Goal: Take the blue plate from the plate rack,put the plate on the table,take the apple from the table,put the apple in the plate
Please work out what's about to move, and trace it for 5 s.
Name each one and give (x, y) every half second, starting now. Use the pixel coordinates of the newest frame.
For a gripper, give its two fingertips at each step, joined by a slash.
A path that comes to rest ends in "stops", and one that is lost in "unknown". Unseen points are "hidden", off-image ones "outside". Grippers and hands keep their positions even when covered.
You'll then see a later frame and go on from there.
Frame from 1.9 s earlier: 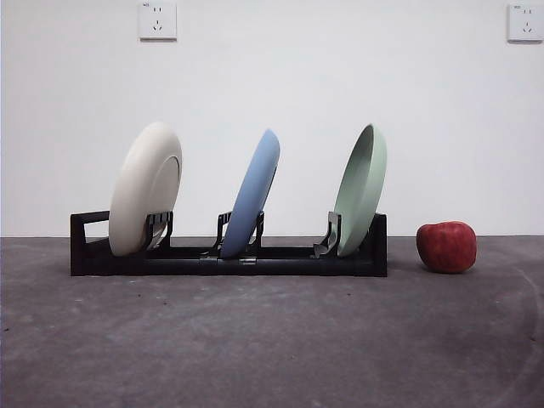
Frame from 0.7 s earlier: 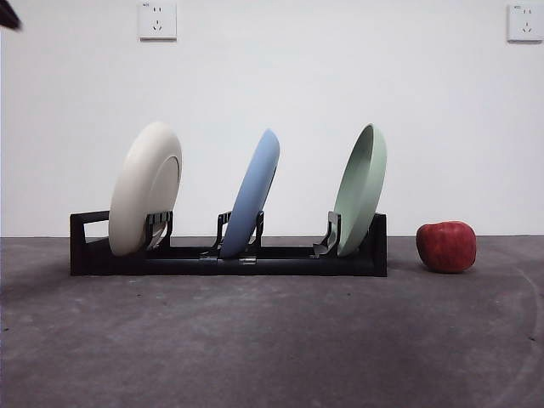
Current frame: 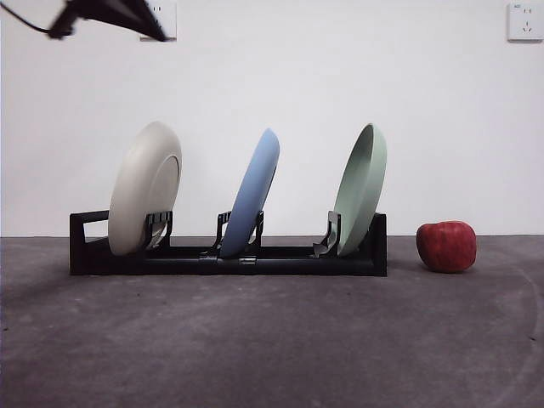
blue plate: (250, 194) (250, 194) (250, 194) (250, 194) (250, 190) (255, 106) (304, 26) (344, 13) (244, 148) (224, 286) (224, 310)
black gripper: (163, 41)/(167, 38) (247, 113)/(258, 102) (255, 140)/(283, 125) (259, 142)/(279, 136) (267, 136)/(280, 137) (275, 43)/(287, 45) outside outside (303, 146)/(319, 161) (301, 275)/(318, 294) (303, 300)/(324, 321)

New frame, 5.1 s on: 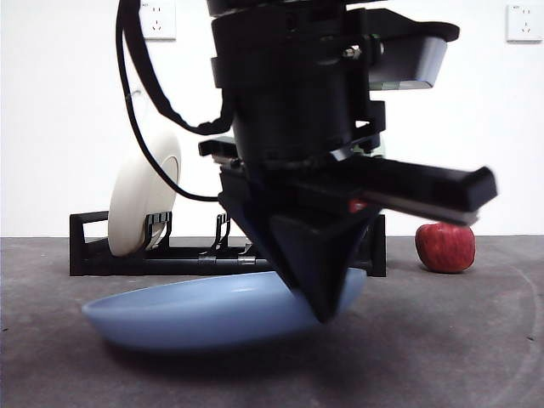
blue plate: (224, 311) (227, 328) stops
red apple: (446, 247) (446, 247) (446, 247) (446, 247) (446, 247) (449, 247) (448, 213) (420, 87) (339, 111) (246, 243) (229, 281)
black gripper: (303, 300)/(325, 322) (312, 293)/(415, 336) (507, 84)/(541, 102) (428, 164)/(496, 177) (417, 221)/(482, 230) (421, 242)/(481, 249) (433, 207)/(481, 216) (408, 70)/(462, 92) (323, 90)/(385, 119) (220, 233)/(293, 246) (199, 278)/(275, 281)

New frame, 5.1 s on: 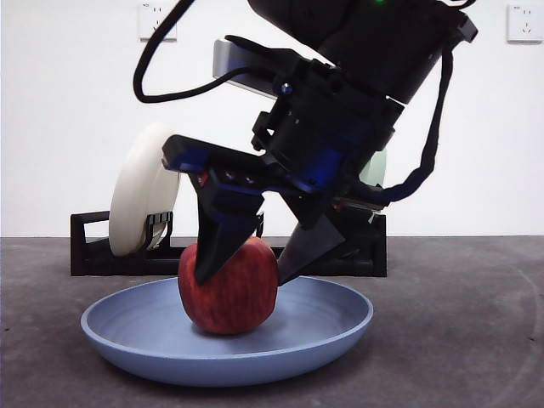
black gripper: (198, 284)/(274, 286) (196, 282)/(309, 284) (342, 0)/(421, 46) outside outside outside outside outside outside outside outside

